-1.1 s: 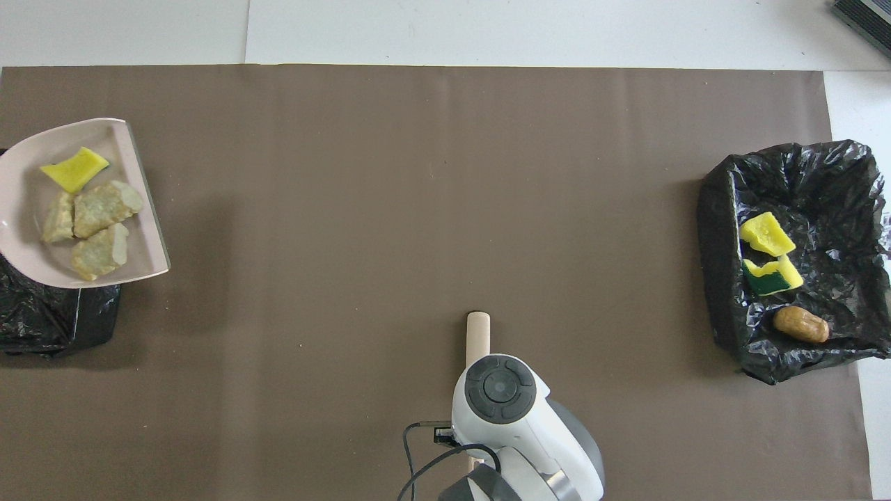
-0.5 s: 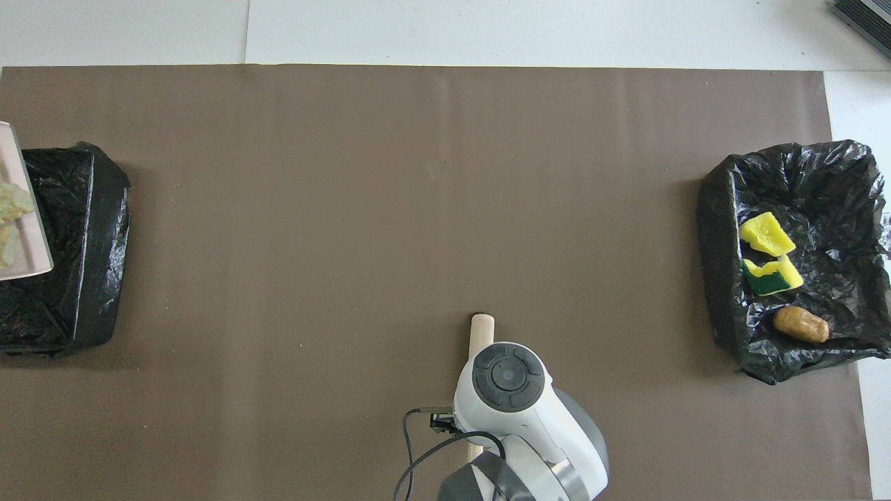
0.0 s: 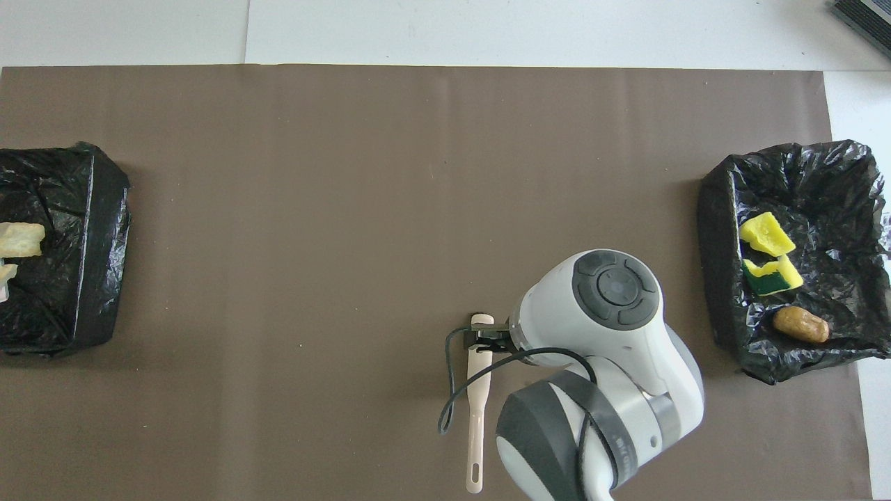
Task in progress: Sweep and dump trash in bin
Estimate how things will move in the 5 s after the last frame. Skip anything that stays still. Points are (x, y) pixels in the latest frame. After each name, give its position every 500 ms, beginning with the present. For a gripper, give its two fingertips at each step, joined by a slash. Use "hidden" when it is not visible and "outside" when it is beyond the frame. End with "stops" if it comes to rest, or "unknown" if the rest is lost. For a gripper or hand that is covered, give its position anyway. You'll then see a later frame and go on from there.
beige dustpan: hidden hidden hidden (33, 224) (116, 194) (240, 163) (346, 161) (417, 167) (471, 175) (476, 184) (476, 186)
pale bread chunk: (18, 239) (57, 235) (57, 235) hidden hidden hidden hidden hidden (57, 235) stops
pale bread chunk: (1, 281) (23, 305) (18, 306) (18, 306) (18, 306) (18, 306) hidden hidden (18, 306) stops
robot's left gripper: outside outside outside outside (4, 258)/outside (182, 244)/(163, 233) (339, 243)/(319, 238) (435, 242)/(416, 241) (482, 245)/(464, 245) (490, 248)/(468, 248) (474, 226)/(420, 226)
robot's right gripper: (535, 349)/(478, 346) (588, 306)/(526, 298) (666, 280)/(598, 262) (765, 272)/(693, 253) (884, 270)/(809, 260) (882, 284)/(806, 280) outside/(815, 280) outside/(835, 274) outside/(824, 263) stops

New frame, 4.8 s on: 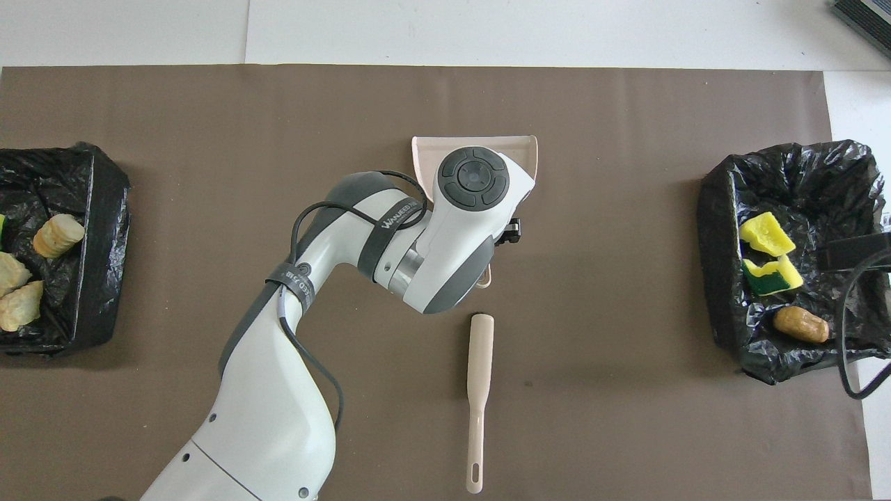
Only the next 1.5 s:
robot's left gripper: (494, 240)/(452, 242) (400, 213)/(341, 211) (236, 195)/(165, 186) (85, 192)/outside

